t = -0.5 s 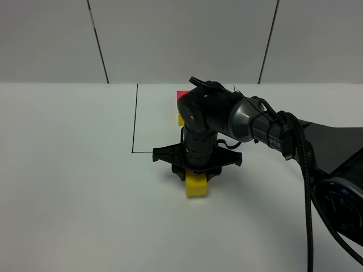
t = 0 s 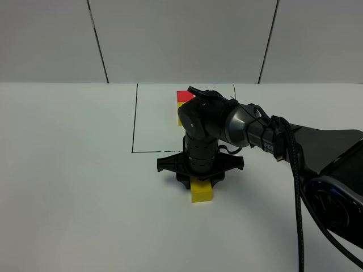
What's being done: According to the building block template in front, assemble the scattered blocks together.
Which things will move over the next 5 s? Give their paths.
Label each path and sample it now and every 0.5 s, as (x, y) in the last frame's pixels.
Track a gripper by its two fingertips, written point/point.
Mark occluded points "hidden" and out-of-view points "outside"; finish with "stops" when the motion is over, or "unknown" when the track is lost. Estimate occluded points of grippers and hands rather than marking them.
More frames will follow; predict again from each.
black robot gripper: (188, 188)/(212, 186) (180, 176)/(214, 176) (173, 165)/(217, 166) (165, 154)/(219, 156) outside outside outside outside outside outside outside

